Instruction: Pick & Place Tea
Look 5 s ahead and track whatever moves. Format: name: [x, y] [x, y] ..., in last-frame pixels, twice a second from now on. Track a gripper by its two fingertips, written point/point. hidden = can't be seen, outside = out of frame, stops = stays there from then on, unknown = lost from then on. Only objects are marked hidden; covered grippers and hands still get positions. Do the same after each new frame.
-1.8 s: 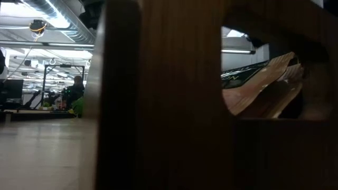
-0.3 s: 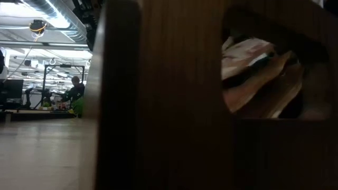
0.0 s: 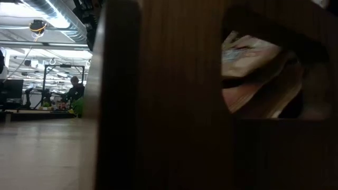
peach and black tea packet: [238, 56] [239, 64] [243, 77] stops

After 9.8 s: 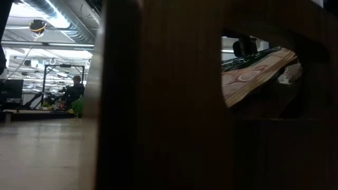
peach and black tea packet: hidden hidden hidden hidden hidden hidden hidden hidden [224, 49] hidden [235, 61]

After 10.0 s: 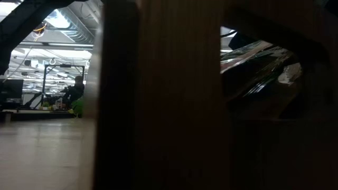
peach and black tea packet: hidden hidden hidden hidden hidden hidden [219, 37] [223, 45] stops

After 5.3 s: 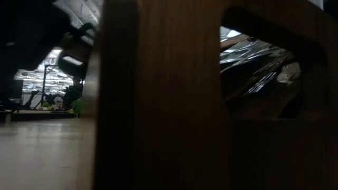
wooden tea box: [210, 106] [213, 107] [220, 110] [227, 112] [232, 113] [206, 122] [195, 119] stops
peach and black tea packet: [244, 80] [250, 81] [266, 83] [277, 84] [280, 84] [249, 98] [242, 99] stops
peach and black tea packet: [237, 61] [244, 64] [261, 70] [273, 74] [276, 75] [249, 96] [242, 97] stops
peach and black tea packet: [224, 46] [224, 46] hidden hidden hidden [249, 93] [242, 96] stops
left gripper: [3, 100]/[32, 69] [68, 81]/[77, 71] outside outside [119, 154]/[137, 140] [209, 111]/[215, 106] [157, 53]/[162, 53] [156, 59]/[166, 58] [169, 77]/[202, 72] [182, 97]/[214, 98] [198, 110]/[218, 108]
right gripper: outside outside outside outside outside outside outside outside [259, 77]/[265, 77] [253, 90]/[259, 89] [256, 101]/[264, 101]

